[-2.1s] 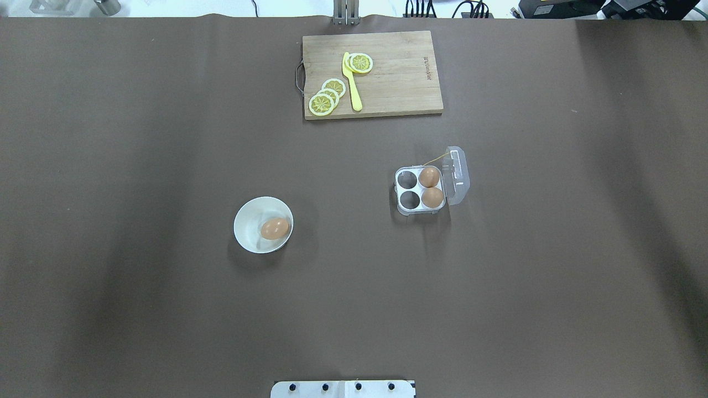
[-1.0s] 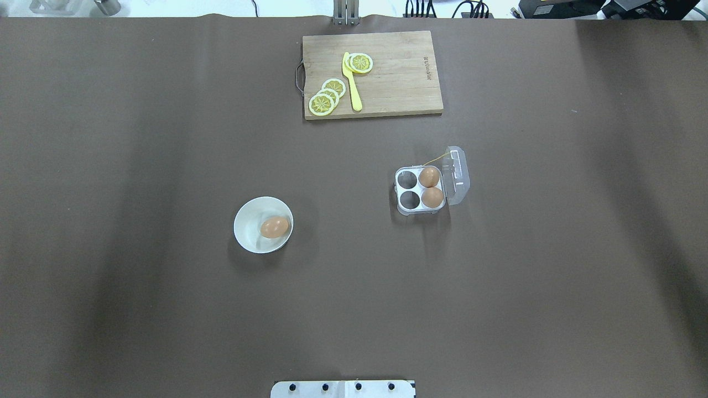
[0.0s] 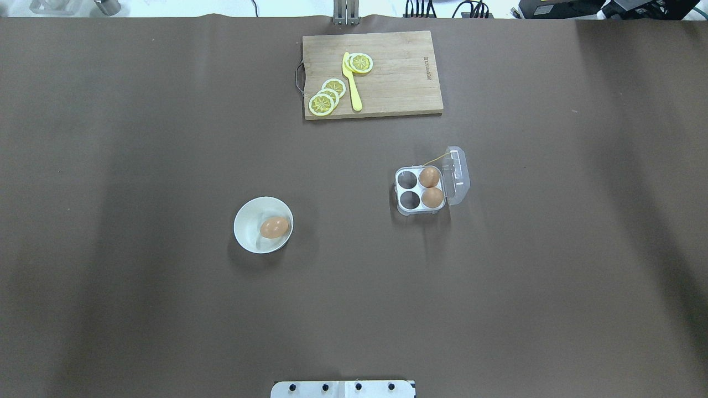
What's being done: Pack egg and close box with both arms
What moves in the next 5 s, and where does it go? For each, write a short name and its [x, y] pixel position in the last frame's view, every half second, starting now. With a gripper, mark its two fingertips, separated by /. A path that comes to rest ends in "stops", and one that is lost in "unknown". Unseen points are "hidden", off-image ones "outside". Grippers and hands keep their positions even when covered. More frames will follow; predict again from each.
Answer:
robot's left gripper: outside outside outside [45, 105]/[81, 116] [165, 132]/[197, 149] [204, 166]/[234, 185] [225, 193]/[254, 215] [245, 201]/[267, 218] [253, 208]/[270, 221] [255, 212]/[273, 226] [261, 216]/[278, 230]

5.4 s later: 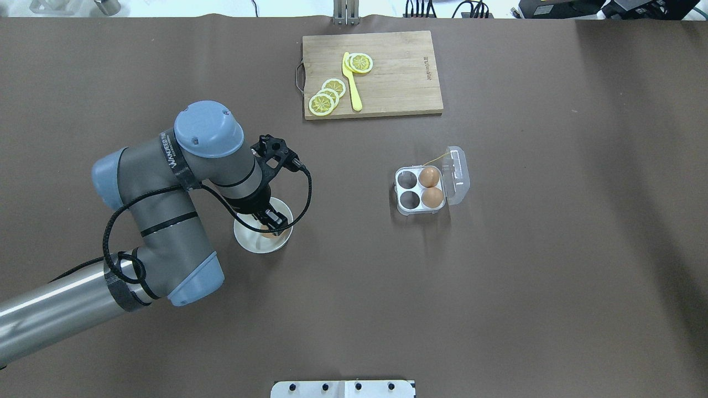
brown egg: [274, 228] [274, 228] [273, 227] [272, 225] [275, 223] [276, 214] [285, 191] [320, 159] [366, 136] [392, 142] [405, 159]
robot's left gripper: [261, 217]/[279, 231] [262, 219]/[280, 233] [263, 220]/[281, 235] [266, 222]/[282, 235] [270, 222]/[284, 233] [271, 216]/[285, 228] [279, 189]/[294, 201] [331, 147]/[349, 158] [366, 129]/[384, 139] [384, 141]/[401, 152] [399, 158]/[415, 169]

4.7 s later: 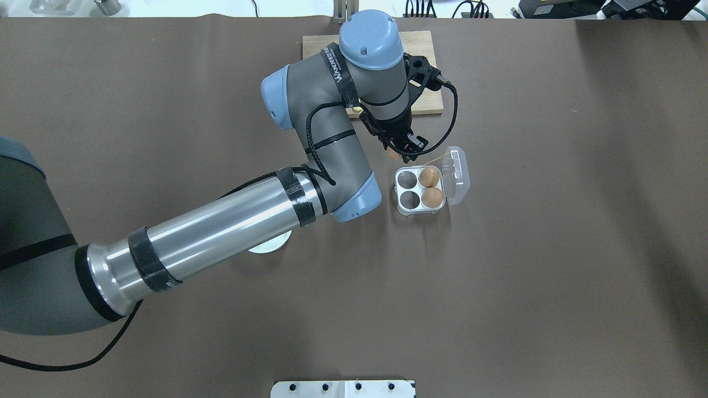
brown egg: [399, 148] [408, 166] [412, 187] [413, 191] [412, 196] stops
robot's left gripper: [391, 147]/[407, 158] [402, 165]/[418, 177] [401, 183]/[417, 195] [402, 184]/[418, 197] [397, 163]/[430, 186] [364, 115]/[400, 134] [256, 64]/[293, 77] [115, 46]/[153, 56] outside/[3, 65] outside outside

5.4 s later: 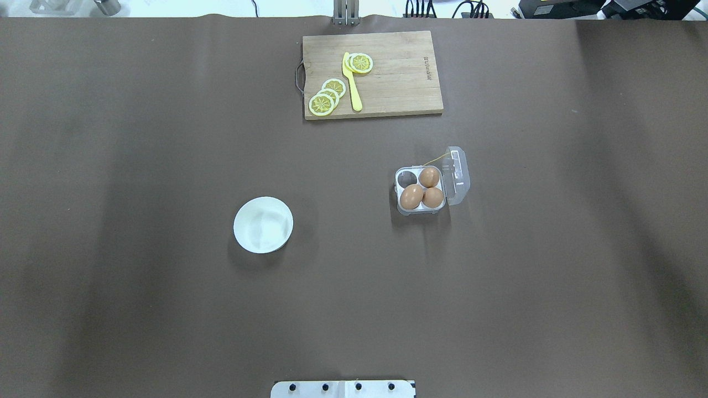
robot's right gripper: outside [689, 155]/[707, 150] [619, 162]/[619, 162] [553, 150]/[553, 150] [515, 163]/[515, 163] [491, 172]/[491, 172] [473, 173]/[473, 173] [454, 163]/[454, 163] [431, 143]/[431, 143] [468, 109]/[478, 107] [559, 98]/[593, 89]

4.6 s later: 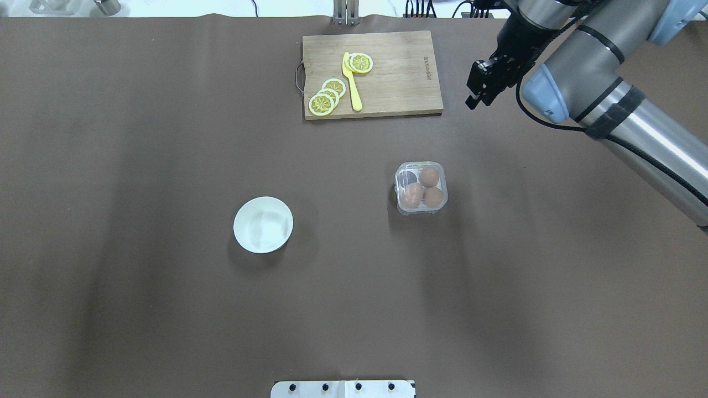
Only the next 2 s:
robot's right gripper: [476, 108]/[489, 105] [568, 97]/[604, 88] [660, 111]/[700, 101] outside outside

